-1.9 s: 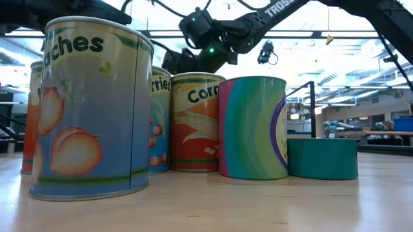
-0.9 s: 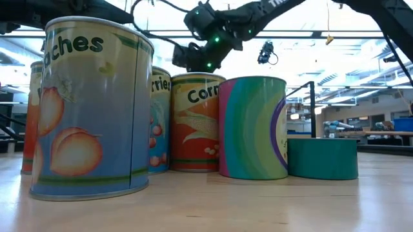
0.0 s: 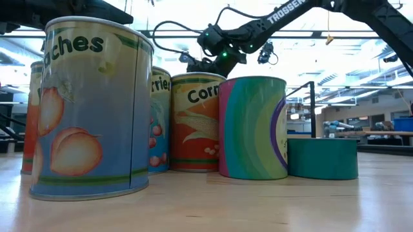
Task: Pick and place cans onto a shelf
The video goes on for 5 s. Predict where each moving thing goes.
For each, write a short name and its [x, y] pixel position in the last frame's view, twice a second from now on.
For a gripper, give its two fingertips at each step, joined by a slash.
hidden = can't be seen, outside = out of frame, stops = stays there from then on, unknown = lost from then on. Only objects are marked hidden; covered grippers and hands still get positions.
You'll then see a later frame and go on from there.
robot's left gripper: [137, 41]/[133, 19] [128, 70]/[137, 62] [110, 87]/[127, 87] [107, 83]/[121, 87] [112, 70]/[124, 69] [110, 70]/[120, 68] [110, 71]/[119, 68] [109, 82]/[121, 81] [120, 83]/[130, 92] [139, 94]/[142, 106] [147, 104]/[149, 116]
robot's right gripper: [191, 108]/[196, 97] [206, 100]/[211, 92] [209, 95]/[215, 86] [200, 79]/[204, 76] [185, 68]/[190, 67] [169, 86]/[174, 85] [176, 97]/[183, 100] [182, 114]/[188, 114] [189, 115]/[192, 115] [193, 104]/[196, 105] [200, 106]/[201, 108]

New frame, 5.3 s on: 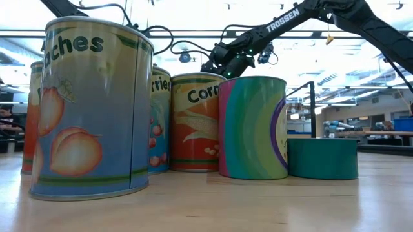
robot's left gripper: [154, 105]/[155, 112] [157, 110]/[157, 114] [159, 111]/[160, 114] [158, 110]/[162, 117] [158, 109]/[163, 117] [155, 111]/[160, 119] [143, 94]/[148, 99] [145, 84]/[147, 84] [133, 71]/[132, 63] [107, 75]/[102, 61] [69, 62]/[58, 40]
robot's right gripper: [199, 105]/[201, 108] [197, 103]/[198, 106] [197, 104]/[199, 107] [197, 104]/[199, 107] [201, 106]/[201, 110] [203, 99]/[204, 103] [201, 96]/[201, 102] [203, 68]/[204, 72] [210, 52]/[210, 54] [208, 59]/[209, 60] [209, 55]/[207, 56]

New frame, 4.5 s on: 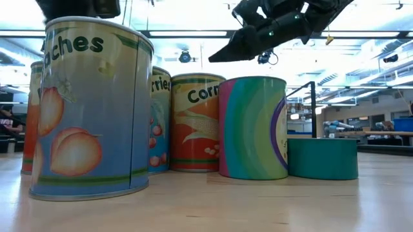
blue cherries can: [138, 120] [138, 120] [138, 120] [138, 120] [147, 120] [155, 119] [163, 119] [168, 118] stops
orange corn can: [198, 122] [198, 122] [198, 122] [198, 122] [202, 123] [206, 124] [208, 124] stops
robot's left gripper: [107, 75]/[102, 61] [69, 62]/[58, 40] outside [40, 105]/[36, 97] [84, 110]/[89, 99] [106, 110]/[115, 102] [119, 111]/[125, 99] [98, 112]/[91, 95] outside outside [18, 101]/outside
robot's right gripper: [208, 59]/[209, 60] [209, 55]/[207, 56] [210, 58]/[208, 56] [210, 55]/[208, 56] [211, 54]/[207, 56] [211, 51]/[206, 54] [218, 56]/[209, 59] [217, 55]/[209, 59] [218, 57]/[210, 62] stops

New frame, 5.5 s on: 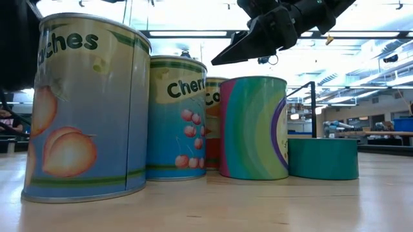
blue peaches can: [88, 108] [73, 72] [58, 36] [132, 8] [193, 67] hidden hidden hidden hidden hidden hidden
robot's left gripper: [68, 118]/[26, 92] [111, 114]/[84, 94] [97, 97]/[76, 54] [146, 16]/outside [199, 72]/[206, 68] [204, 95]/[215, 90] [202, 109]/[214, 107] [206, 117]/[218, 115] [206, 117]/[217, 114] [208, 115]/[220, 113] [212, 108]/[224, 107]
robot's right gripper: [221, 58]/[211, 62] [221, 59]/[212, 62] [222, 59]/[212, 63] [231, 69]/[222, 69] [248, 56]/[240, 56] [247, 65]/[241, 64] stops

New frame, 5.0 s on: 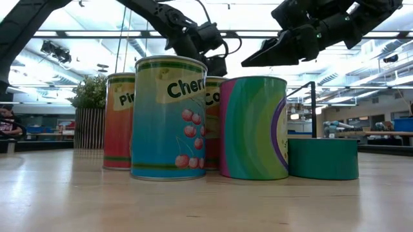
robot's left gripper: [212, 108]/[224, 107] [214, 88]/[223, 87] [204, 75]/[209, 77] [191, 68]/[194, 70] [182, 54]/[187, 54] [181, 51]/[185, 50] [176, 52]/[180, 50] [172, 50]/[175, 48] [172, 51]/[175, 47] [171, 51]/[175, 47] [165, 52]/[169, 46]
robot's right gripper: [249, 63]/[241, 64] [248, 65]/[241, 66] [231, 88]/[229, 86] [212, 112]/[214, 107] [213, 113]/[214, 109] [201, 110]/[201, 106] [197, 109]/[193, 106] [195, 103]/[191, 101] [199, 101]/[197, 98] [192, 113]/[190, 109] [205, 111]/[201, 110]

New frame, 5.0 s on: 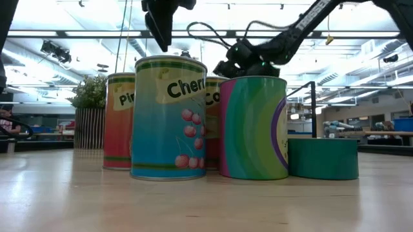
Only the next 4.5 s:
red pineapple can: [133, 122] [133, 122] [133, 122] [133, 122] [133, 122] [134, 122] [135, 121] [132, 105] [138, 61] [186, 37]
robot's left gripper: [165, 52]/[169, 46] [153, 35]/[151, 30] [146, 21]/[136, 14] [131, 50]/[113, 52] [115, 68]/[93, 73] [108, 117]/[91, 116] [139, 104]/[130, 93] [143, 111]/[138, 108] [142, 51]/[135, 37] [187, 39]/[185, 29]
robot's right gripper: [205, 111]/[201, 110] [219, 90]/[214, 92] [236, 62]/[230, 66] [227, 59]/[216, 66] [208, 56]/[196, 66] [204, 60]/[194, 68] [207, 63]/[197, 70] [213, 69]/[201, 73] [214, 50]/[203, 54] [212, 34]/[203, 47]

